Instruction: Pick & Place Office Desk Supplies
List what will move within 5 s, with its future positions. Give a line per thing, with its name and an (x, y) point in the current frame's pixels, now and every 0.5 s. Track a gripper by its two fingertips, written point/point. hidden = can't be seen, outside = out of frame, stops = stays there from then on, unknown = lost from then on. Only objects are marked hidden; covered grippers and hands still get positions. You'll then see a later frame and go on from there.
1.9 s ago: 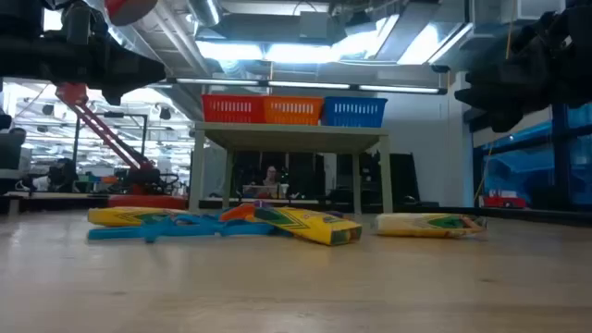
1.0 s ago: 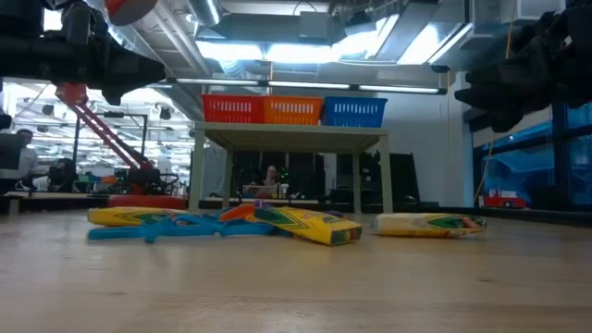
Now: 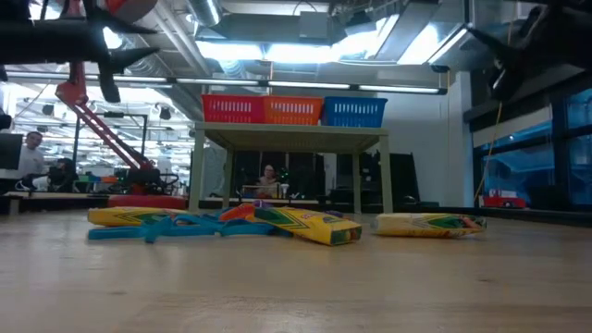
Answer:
pale yellow crayon box: (429, 225) (429, 225) (429, 225) (429, 225) (429, 225) (429, 225) (429, 225) (429, 225) (432, 226) (408, 202) (352, 153)
robot's left gripper: (162, 45)/(160, 31) (155, 7)/outside outside outside outside outside outside stops
robot's right gripper: outside/(462, 26) (464, 11)/(453, 40) outside outside/(538, 26) (508, 79)/(468, 115) (445, 168)/(416, 172) (424, 217)/(403, 206) (421, 239)/(404, 223) (421, 239)/(409, 231) (409, 236)/(404, 233) (323, 150)/(330, 161)

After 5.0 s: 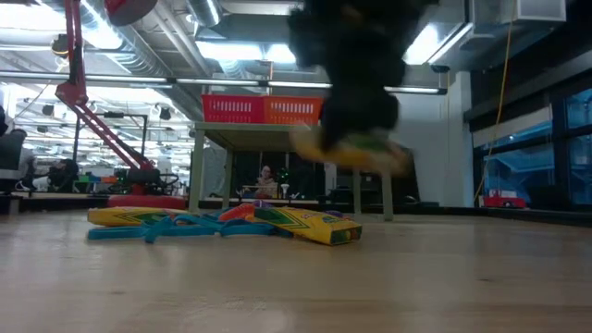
pale yellow crayon box: (352, 153) (320, 42) (350, 62) (357, 83) hidden hidden hidden hidden hidden hidden hidden
robot's right gripper: (323, 150)/(330, 161) (309, 37)/(324, 47) (338, 69)/(351, 76) (345, 83)/(356, 89) (334, 100)/(346, 106) (328, 101)/(344, 109) (308, 39)/(325, 54) (283, 23)/(311, 51) (272, 115)/(319, 139) (272, 160)/(327, 176) (278, 208)/(336, 213)

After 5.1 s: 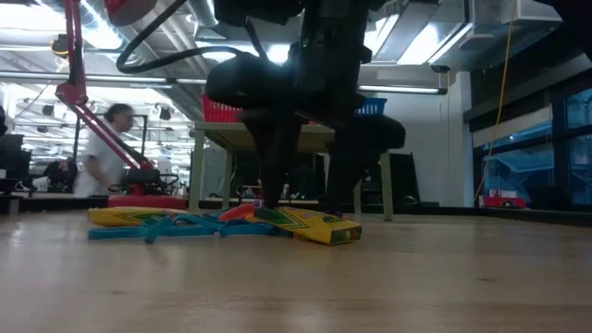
yellow crayon box: (306, 226) (306, 226) (305, 224) (305, 175) (316, 38) (342, 73) (340, 64) hidden (301, 36) (301, 93) (302, 165)
blue rubber band: (293, 230) (293, 230) (294, 230) (316, 195) (333, 64) (355, 87) (353, 80) hidden (340, 66) (324, 116) (304, 179)
robot's right gripper: (274, 207)/(331, 212) (284, 235)/(334, 236) (298, 236)/(332, 236) (266, 178)/(301, 189) (287, 29)/(310, 47) (329, 73)/(345, 81) (331, 73)/(345, 80) outside/(315, 0) (283, 26)/(313, 50) (283, 31)/(329, 65) (256, 24)/(324, 74)

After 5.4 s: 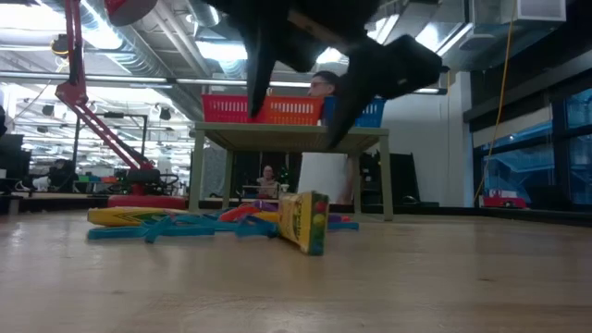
yellow crayon box: (302, 222) (303, 222) (305, 223) (298, 229) (302, 163) (310, 71) (326, 62) (344, 73) (353, 89) (355, 100) hidden
blue rubber band: (288, 229) (288, 229) (288, 230) (291, 230) (296, 230) (302, 230) stops
robot's right gripper: (258, 119)/(331, 148) (266, 186)/(339, 201) (286, 218)/(347, 227) (291, 218)/(314, 222) (299, 205)/(306, 206) (306, 61)/(307, 61) (343, 30)/(343, 30) (353, 66)/(353, 66) (357, 87)/(357, 87) (356, 94)/(356, 94) (345, 87)/(351, 89)

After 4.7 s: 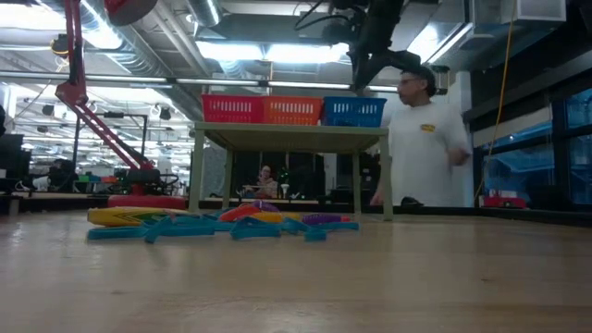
yellow crayon box: (140, 217) (140, 217) (140, 217) (140, 217) (140, 217) (140, 217) (140, 217) (140, 217) (143, 214) (163, 179) (185, 90)
robot's left gripper: outside outside outside (60, 109)/outside (145, 179)/(104, 175) (154, 204)/(122, 205) (152, 217)/(121, 216) (150, 235)/(117, 243) (151, 234)/(135, 238) (179, 196)/(172, 192) (209, 50)/(200, 24)
robot's right gripper: (355, 93)/(358, 94) (329, 64)/(335, 68) outside outside outside outside outside outside outside outside outside

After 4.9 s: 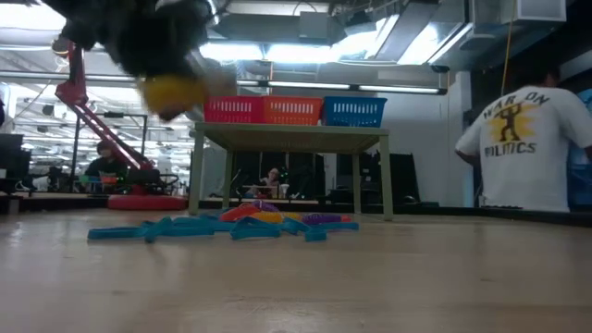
yellow crayon box: (185, 90) hidden hidden hidden hidden hidden hidden (345, 44) (349, 69) (351, 90) (349, 98)
robot's left gripper: (202, 93)/(194, 72) outside outside outside outside outside outside (118, 12)/outside (118, 55)/(96, 17) (133, 70)/(119, 39) (146, 62)/(133, 32)
robot's right gripper: outside outside outside outside outside outside outside outside/(339, 1) (355, 50)/(358, 51) (351, 76)/(353, 76) (344, 89)/(346, 89)

